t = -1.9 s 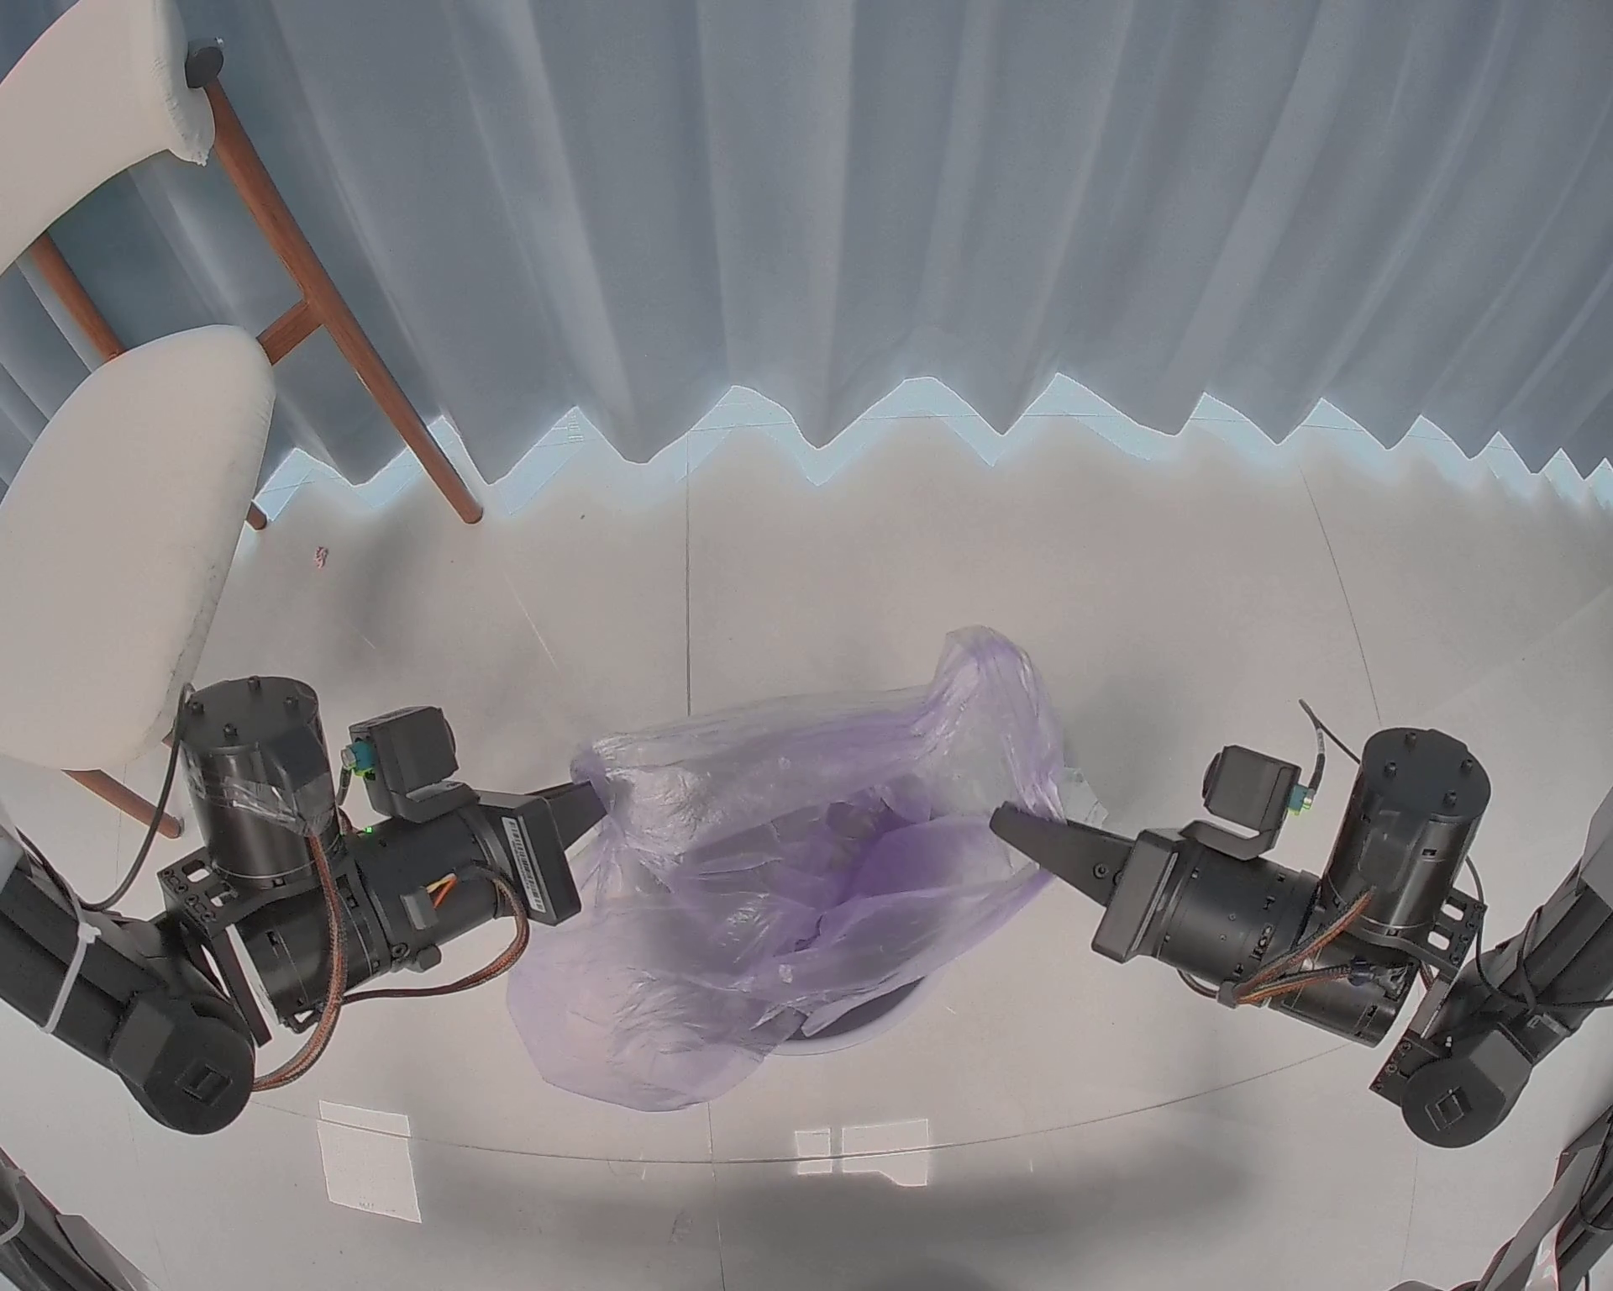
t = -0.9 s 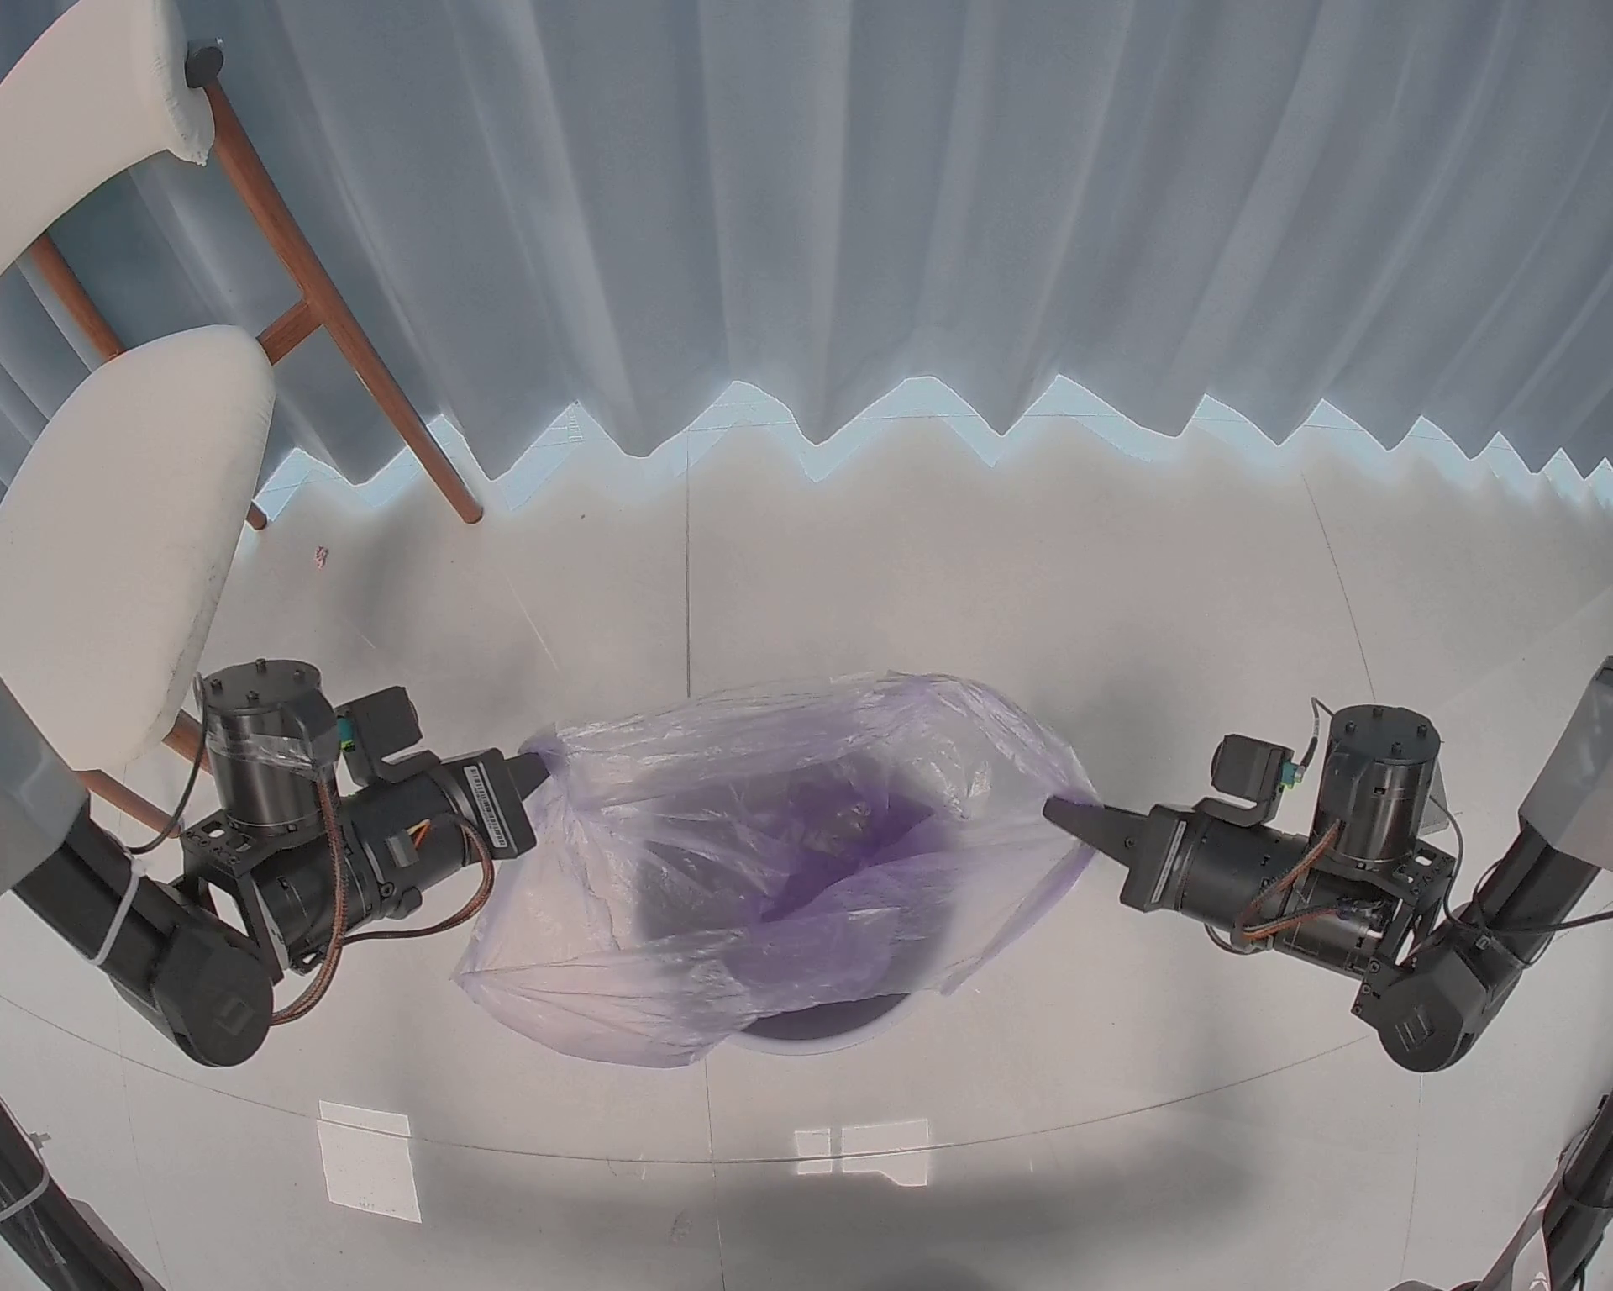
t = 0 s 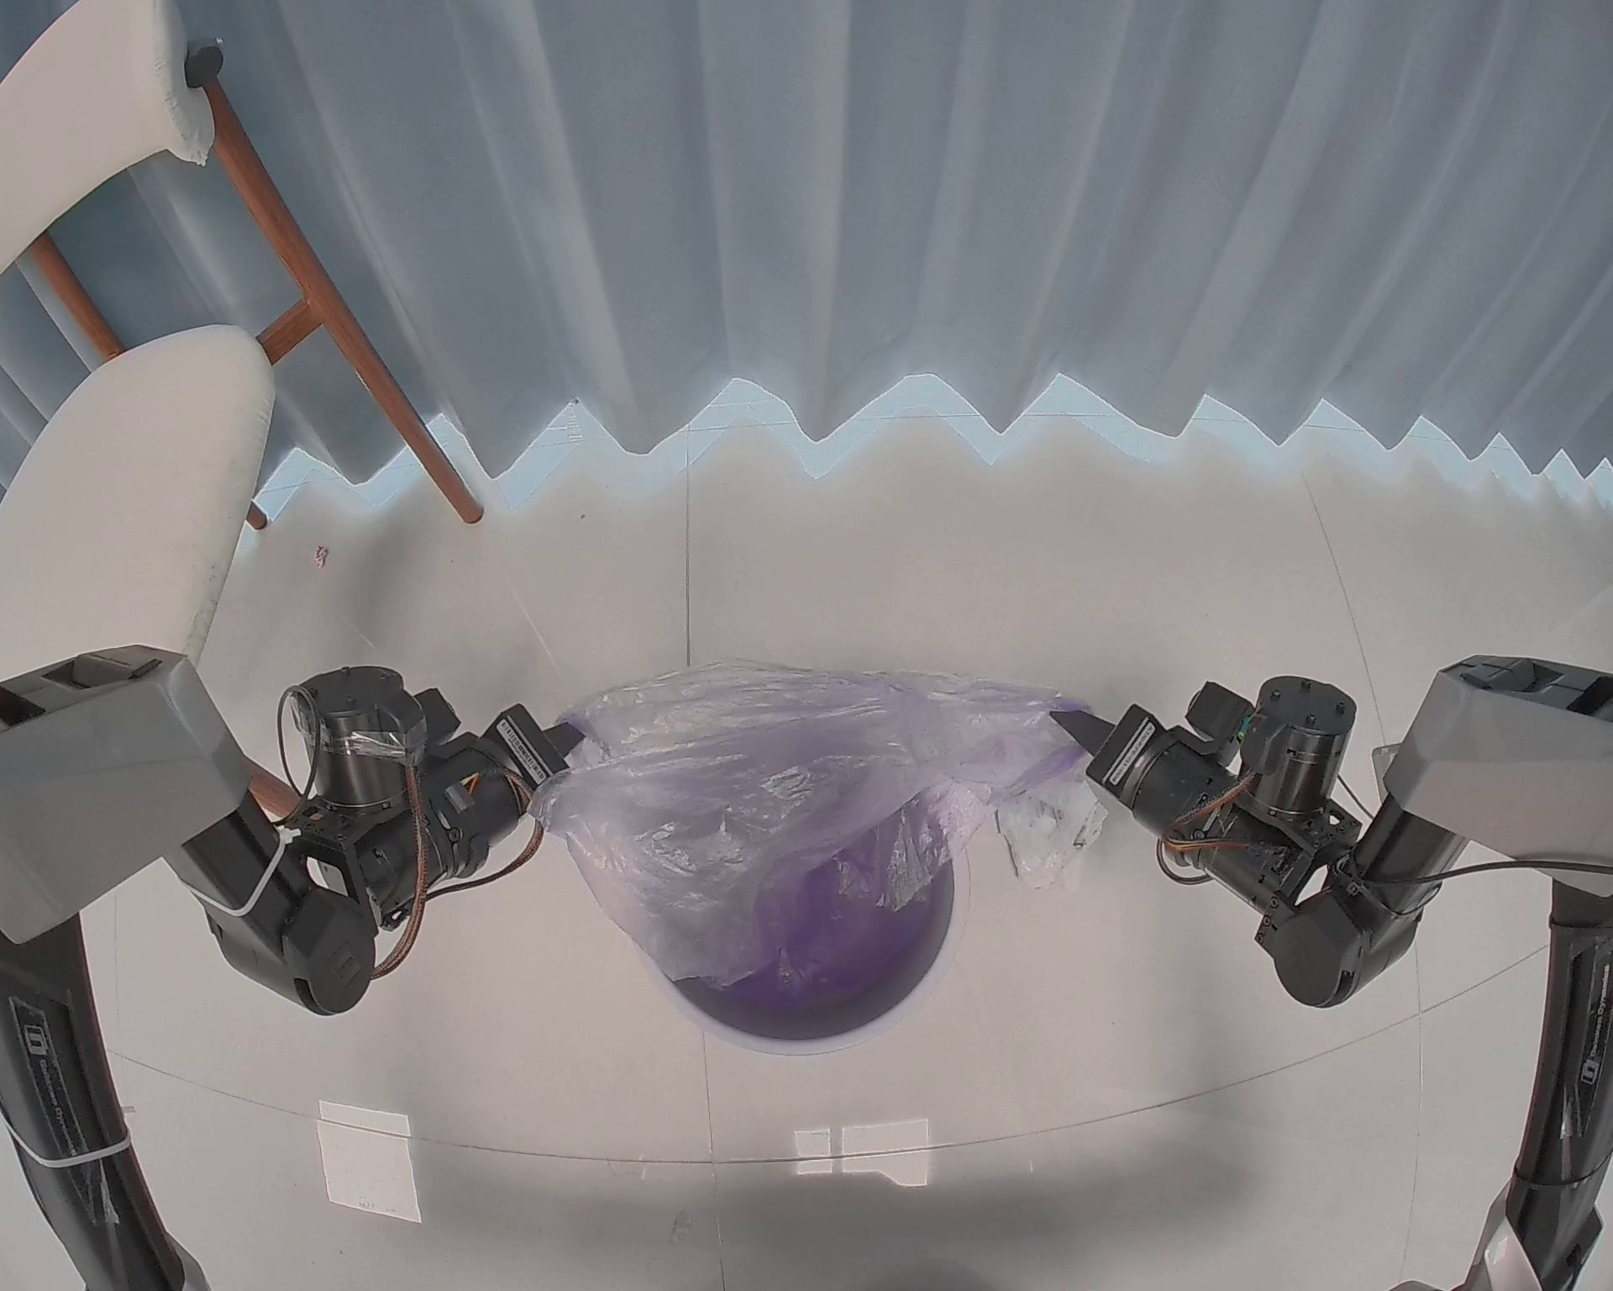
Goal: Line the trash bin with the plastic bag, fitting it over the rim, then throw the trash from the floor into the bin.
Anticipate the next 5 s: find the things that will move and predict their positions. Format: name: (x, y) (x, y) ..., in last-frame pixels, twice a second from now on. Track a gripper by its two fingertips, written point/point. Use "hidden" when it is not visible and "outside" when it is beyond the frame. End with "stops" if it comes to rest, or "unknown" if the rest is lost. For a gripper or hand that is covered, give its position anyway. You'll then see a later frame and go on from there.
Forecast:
purple plastic bag: (806, 827) (803, 838) (801, 848) (801, 857) (796, 862) (790, 867) stops
robot's left gripper: (582, 733)/(585, 729) (588, 762)/(591, 758) (586, 778)/(589, 775) (591, 811)/(594, 808) (537, 845)/(594, 778) (555, 878)/(611, 807) (573, 894)/(644, 850) (581, 874)/(673, 918) (543, 906)/(637, 980) (553, 925)/(648, 992) (581, 941)/(676, 1011)
robot's right gripper: (1054, 720)/(1058, 723) (1041, 751)/(1045, 754) (1032, 778)/(1036, 781) (1028, 804)/(1032, 807) (1003, 813)/(1066, 851) (982, 817)/(1049, 857) (983, 811)/(1050, 849) stops

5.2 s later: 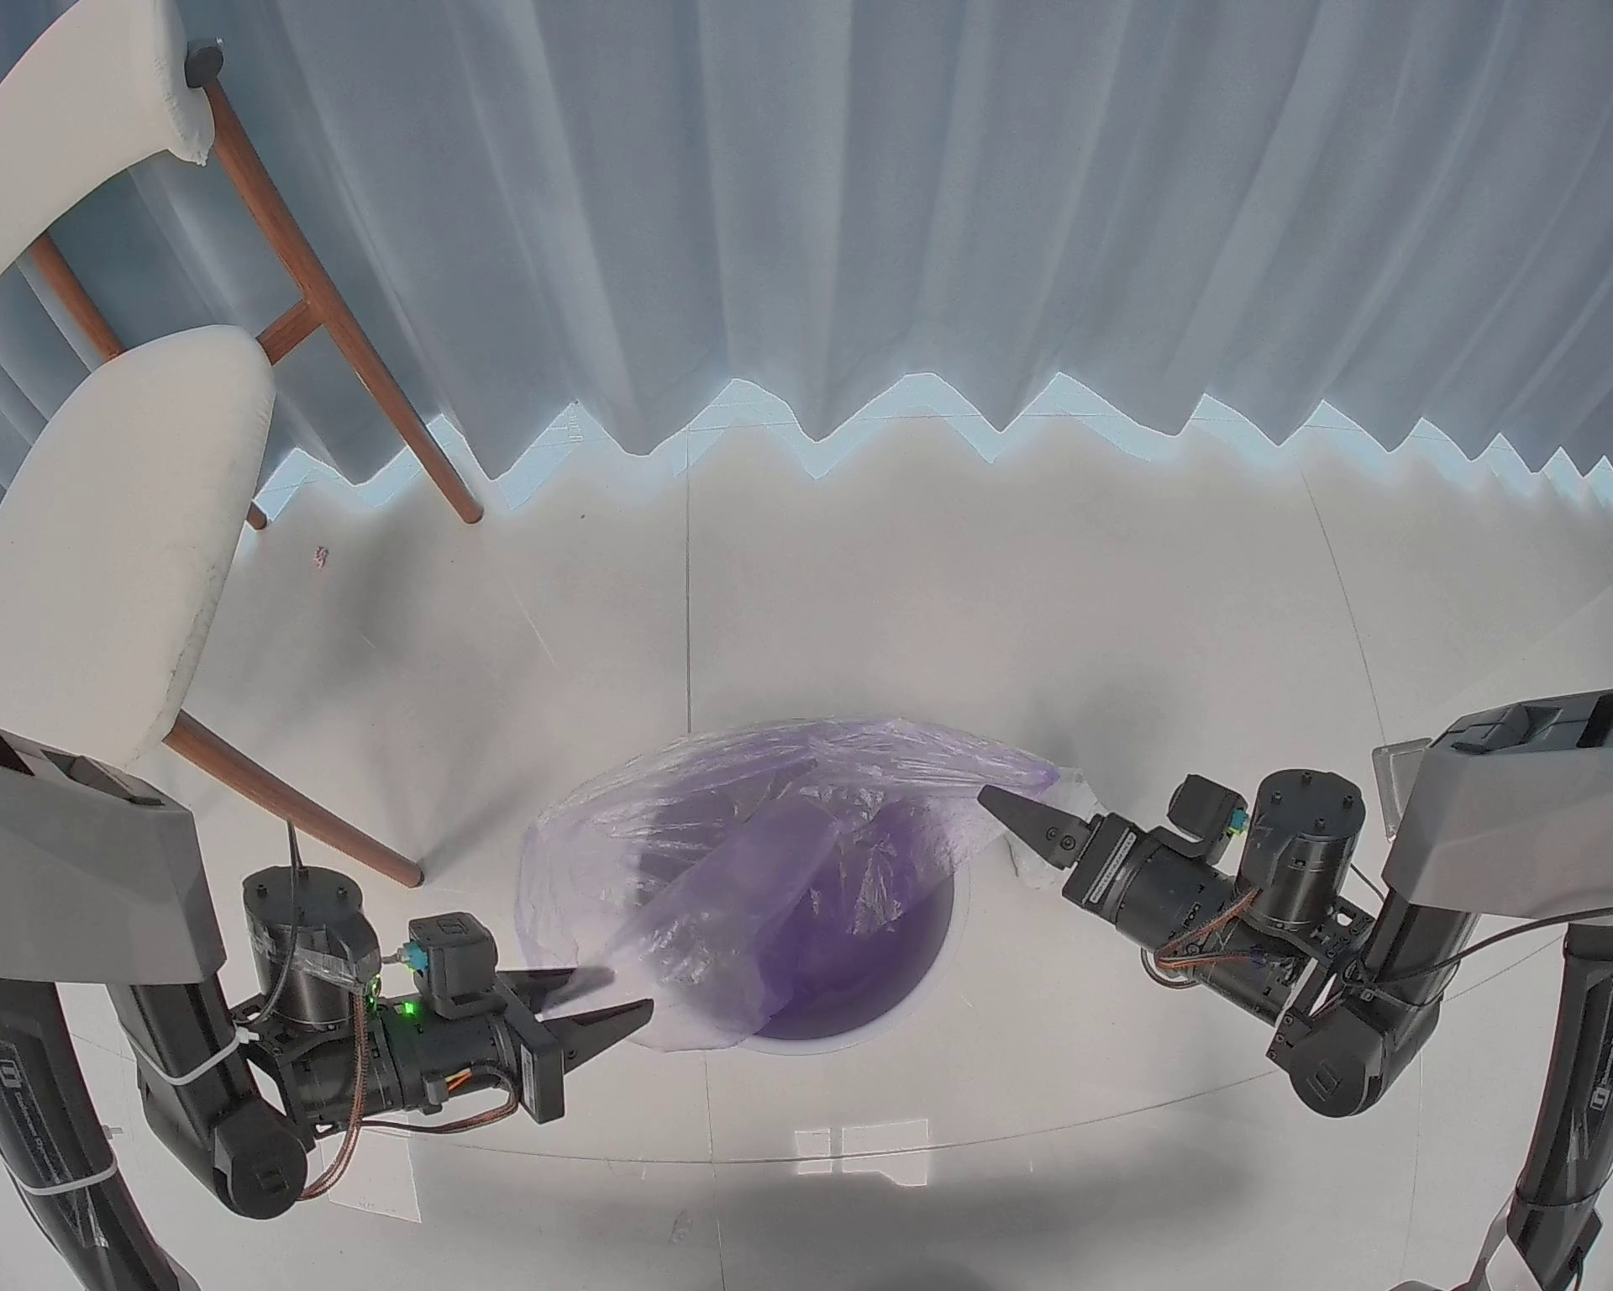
purple plastic bag: (776, 872) (743, 888) (743, 905) (749, 912) (759, 925) (785, 936) (816, 931) (831, 946) stops
robot's left gripper: (612, 978)/(648, 1009) (654, 1120)/(657, 1126) (684, 1168)/(687, 1175) (697, 1192)/(699, 1199) (717, 1204)/(719, 1210) (814, 1220)/(816, 1226) (861, 1195)/(863, 1201) (886, 1176)/(889, 1181) (841, 1162)/(903, 1259) (830, 1128)/(940, 1226) (569, 921)/(691, 998)
robot's right gripper: (984, 806)/(1050, 843) (924, 842)/(993, 875) (895, 837)/(963, 872) (931, 848)/(935, 850) (981, 844)/(985, 845) (1011, 863)/(1015, 865) (1032, 865)/(1036, 866) (1040, 869)/(1044, 870) (1007, 864)/(1077, 883) (1007, 855)/(1083, 877) (1002, 851)/(1078, 872)

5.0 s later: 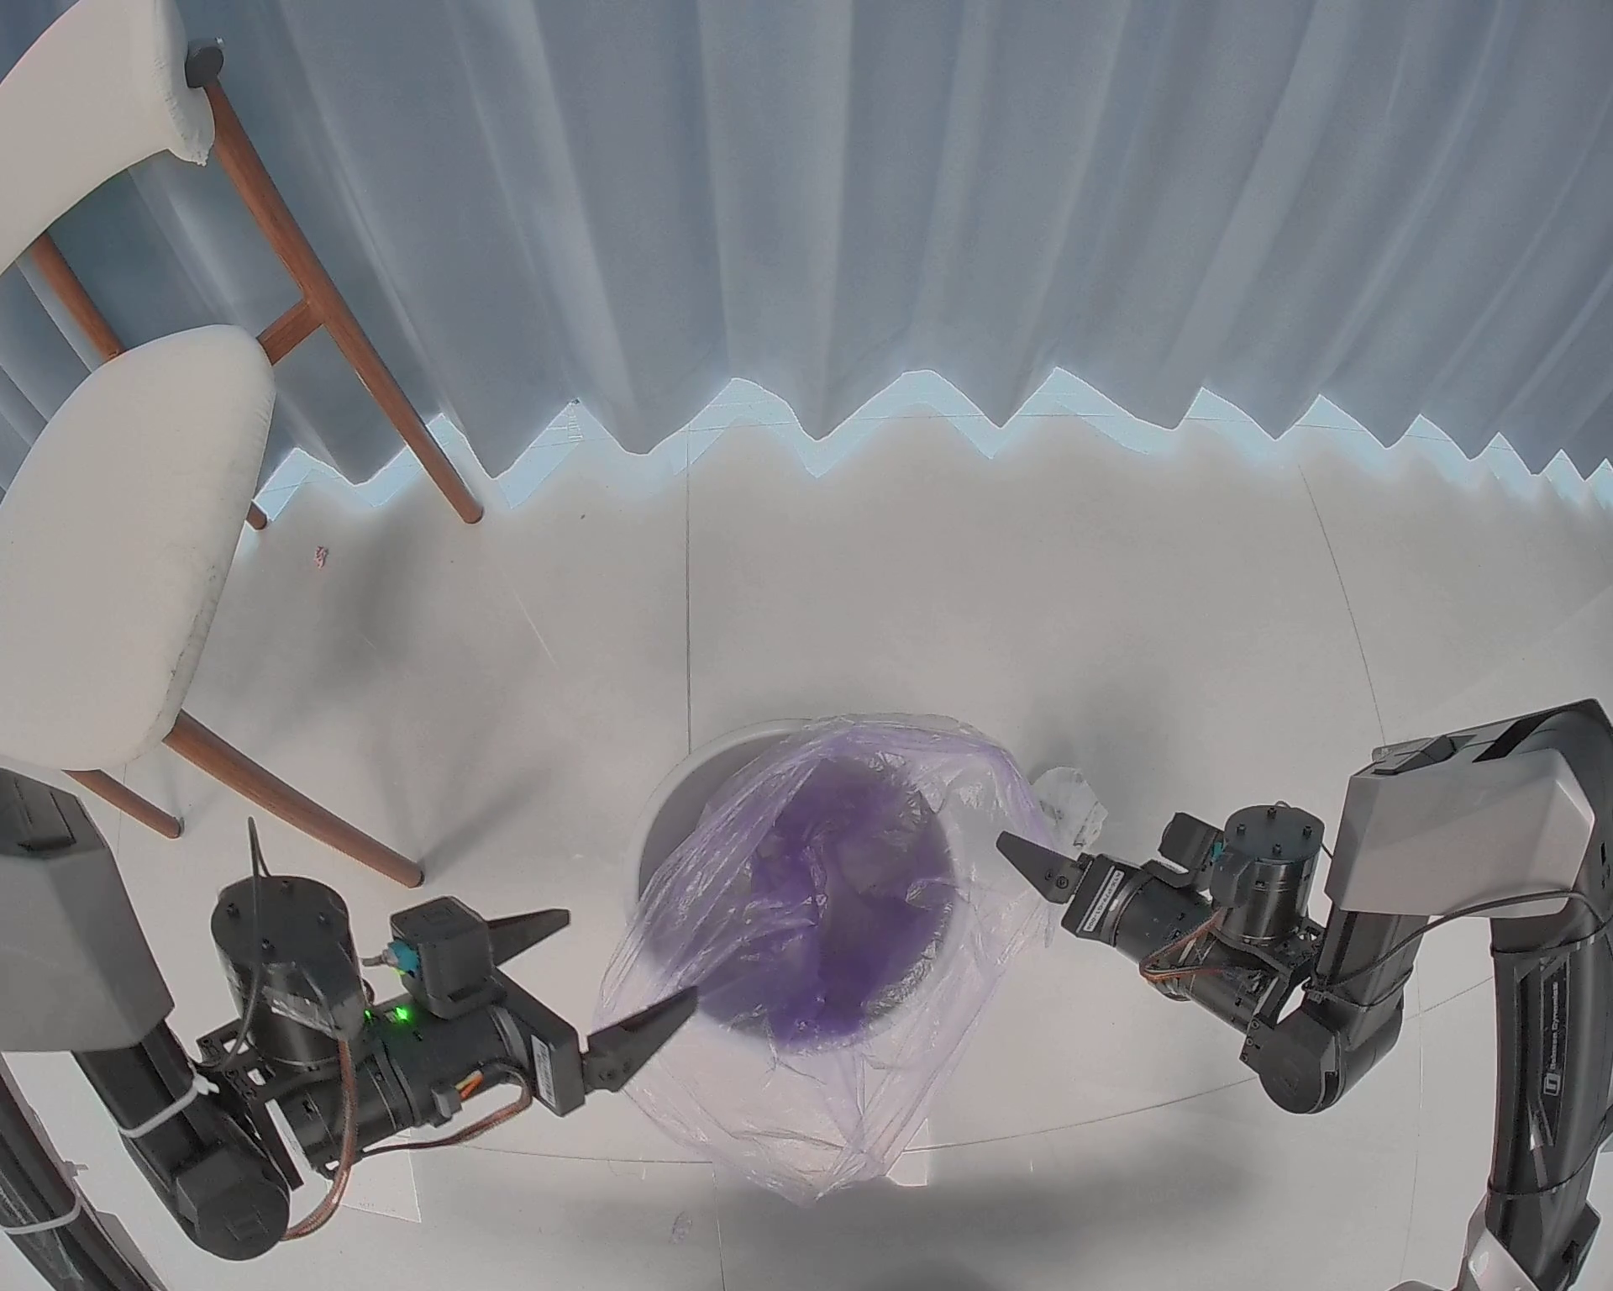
purple plastic bag: (824, 948) (824, 948) (824, 948) (818, 944) (812, 940) (801, 927) (799, 919) (800, 911) (803, 904) stops
robot's left gripper: (569, 921)/(691, 998) (566, 893)/(680, 955) (614, 879)/(726, 931) (641, 872)/(751, 922) (674, 868)/(679, 870) (630, 794)/(635, 795) (634, 787)/(639, 788) (637, 772)/(641, 772) (640, 765)/(645, 765) (624, 757)/(629, 757) (625, 752)/(629, 750)
robot's right gripper: (1002, 851)/(1078, 872) (1002, 851)/(1077, 873) (999, 851)/(1075, 872) (999, 848)/(1075, 869) (999, 848)/(1075, 869) (999, 824)/(1074, 848) (994, 813)/(1068, 838) (983, 778)/(1059, 807) (967, 727)/(1042, 755) stops

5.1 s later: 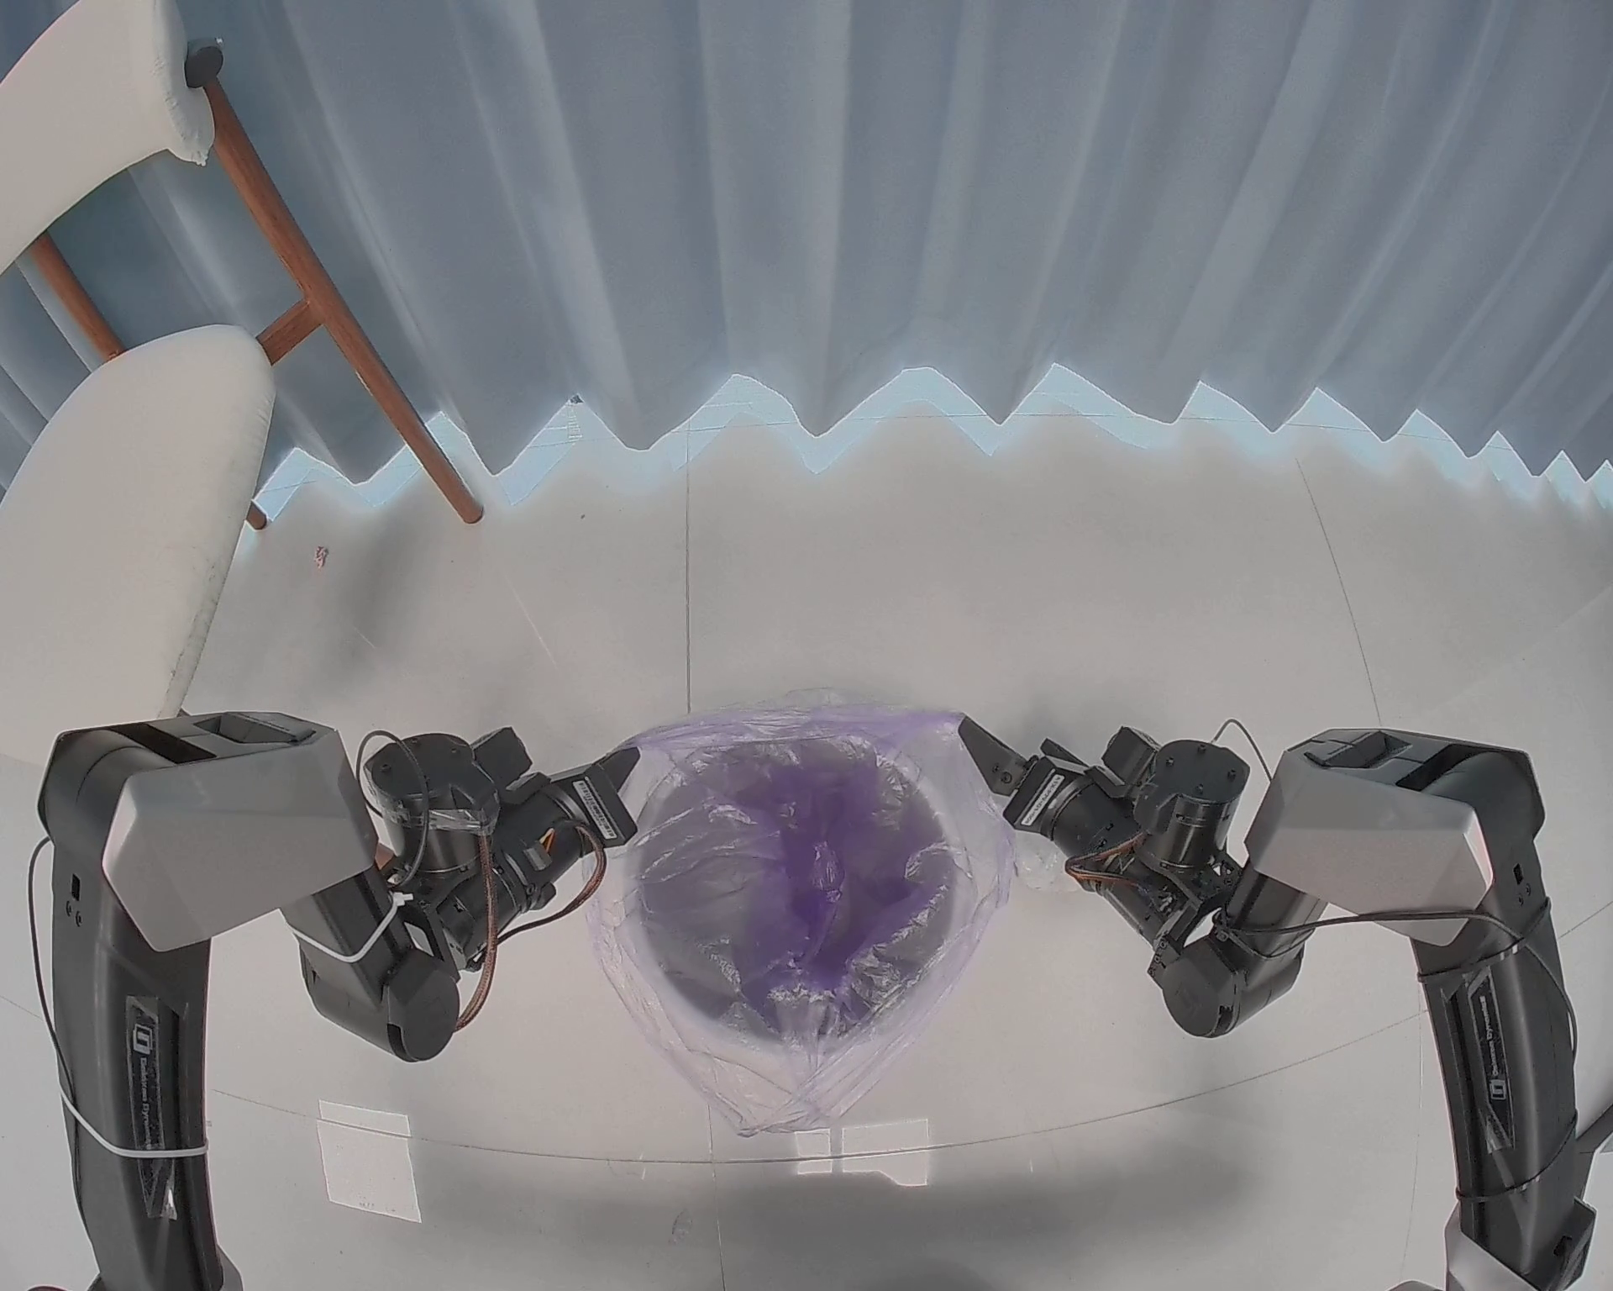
robot's left gripper: (631, 754)/(635, 753) (632, 749)/(636, 748) (638, 756)/(641, 753) (640, 766)/(643, 763) (637, 753)/(639, 749) (590, 779)/(668, 734) (552, 763)/(661, 773) (589, 678)/(699, 695) (594, 723)/(698, 747) (604, 699)/(705, 702) (612, 734)/(695, 697)
robot's right gripper: (965, 734)/(1042, 755) (962, 738)/(1039, 760) (971, 756)/(1047, 779) (972, 772)/(1047, 794) (982, 770)/(1057, 791) (1017, 751)/(1090, 778) (1052, 738)/(1123, 766) (1072, 712)/(1131, 750) (1069, 729)/(1127, 767) (1065, 741)/(1123, 779) (1064, 747)/(1122, 784)

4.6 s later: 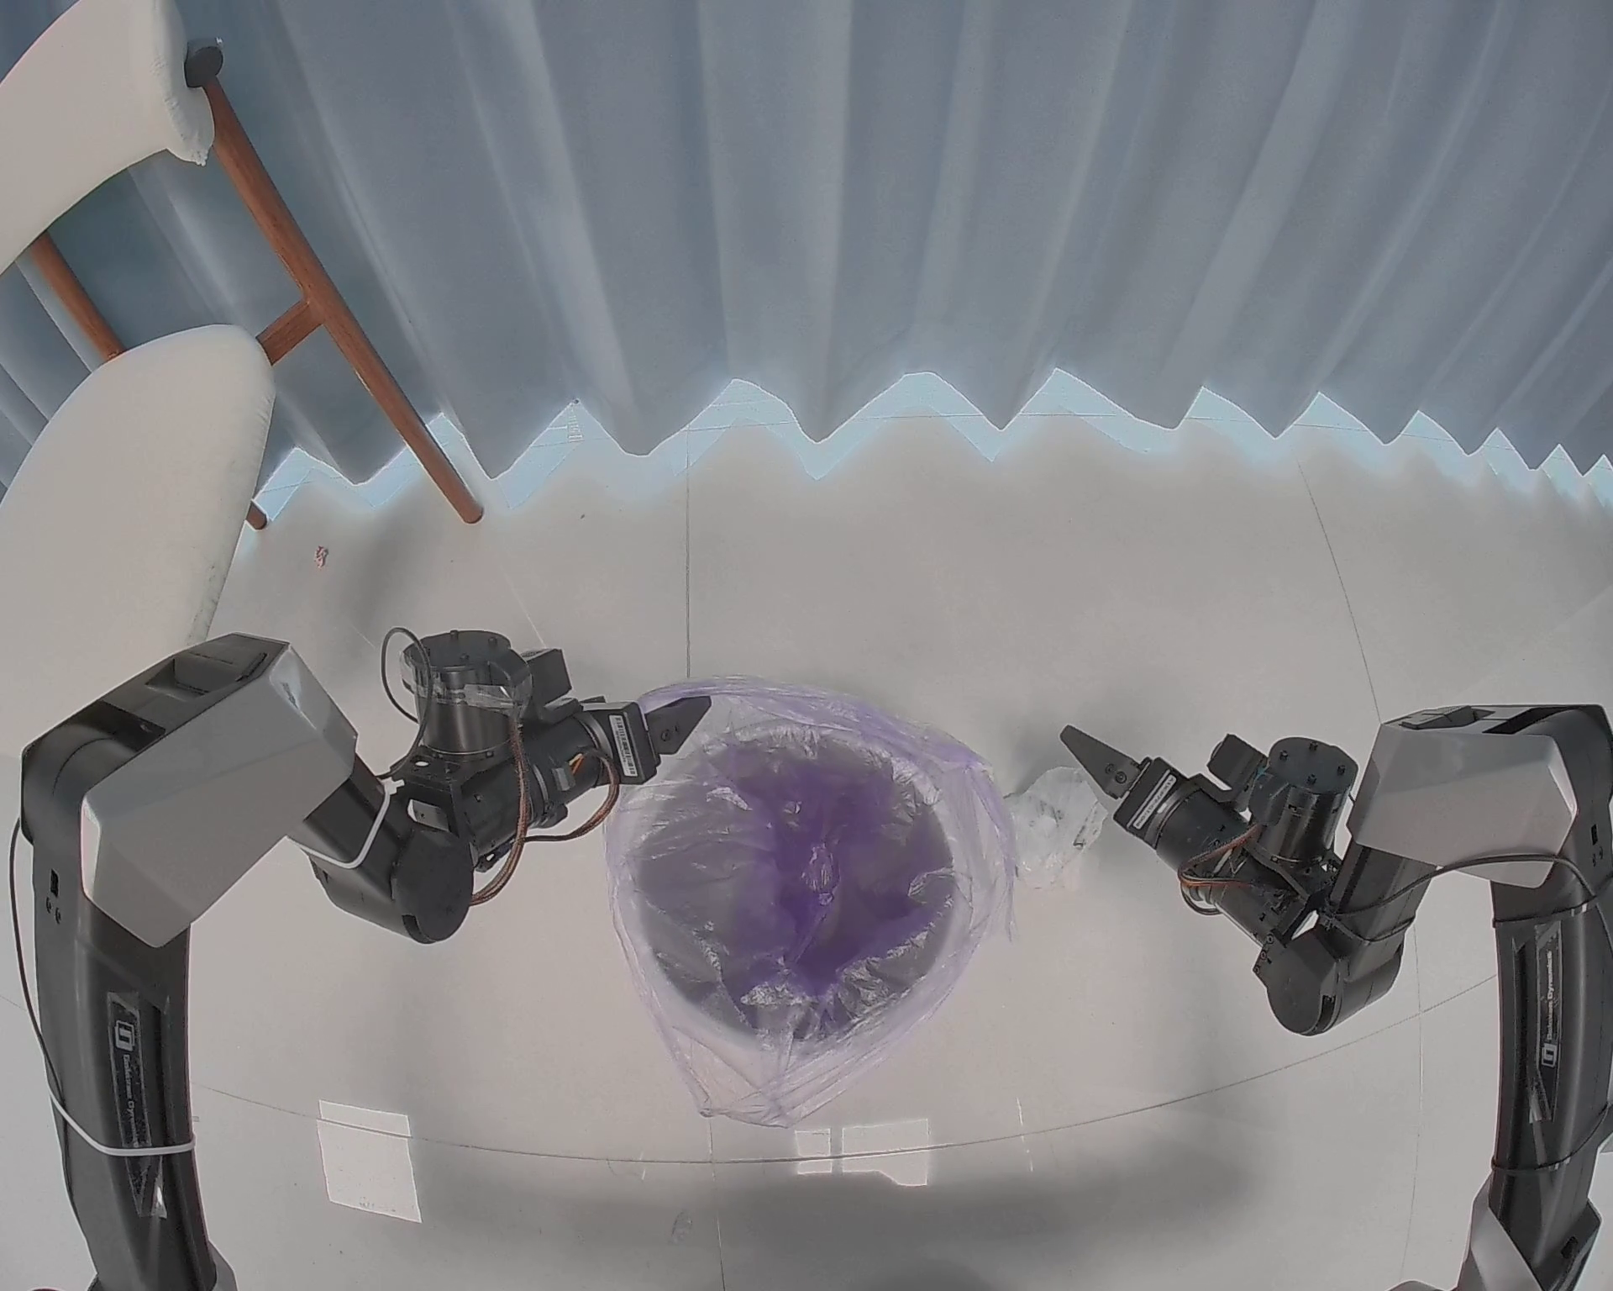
robot's left gripper: (606, 704)/(704, 699) (613, 738)/(691, 695) (628, 765)/(695, 708) (632, 757)/(699, 700) (633, 755)/(700, 697) (629, 764)/(691, 703) (618, 787)/(674, 723) (624, 813)/(680, 754) (581, 811)/(638, 744) (555, 854)/(618, 787) (531, 989)/(632, 986)
robot's right gripper: (1065, 742)/(1123, 780) (1063, 749)/(1121, 786) (1046, 774)/(1106, 809) (1005, 821)/(1071, 851) (987, 857)/(1057, 879) (993, 853)/(1062, 878) (994, 872)/(1062, 896) (997, 876)/(1065, 900) (1010, 866)/(1076, 893) (1044, 764)/(1098, 813) (1097, 692)/(1139, 753)

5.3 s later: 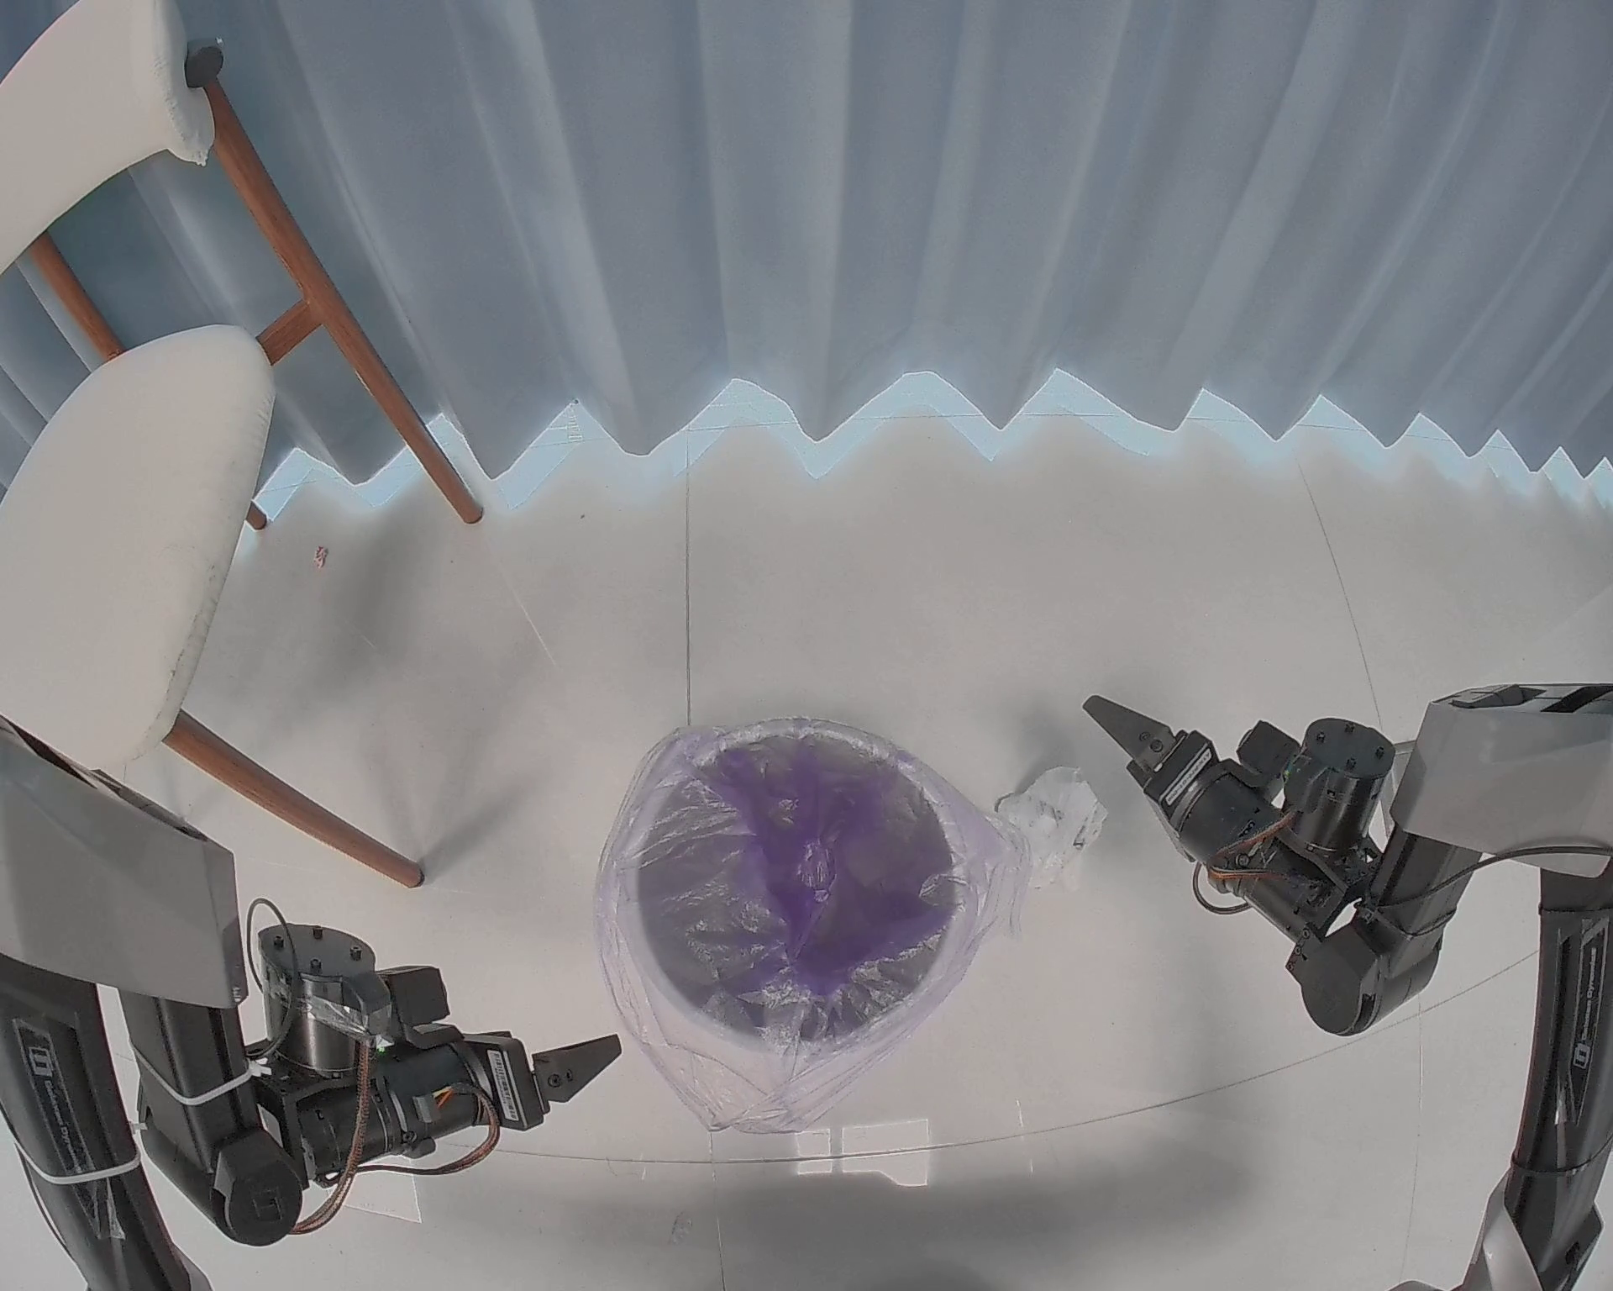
robot's left gripper: (512, 1038)/(614, 1045) (516, 1035)/(616, 1032) (525, 995)/(619, 970) (547, 990)/(638, 960) (549, 1009)/(639, 980) (546, 1025)/(636, 996) (524, 1006)/(615, 974) (502, 1022)/(595, 989) (517, 1001)/(612, 968) (507, 998)/(611, 967) (557, 980)/(678, 980)
robot's right gripper: (1088, 714)/(1129, 776) (1081, 720)/(1117, 786) (1078, 727)/(1114, 792) (1075, 732)/(1112, 797) (1073, 737)/(1110, 801) (1069, 747)/(1107, 810) (1067, 749)/(1105, 812) (1066, 751)/(1105, 813) (1065, 752)/(1104, 814) (1064, 757)/(1103, 819) (1051, 799)/(1103, 847)

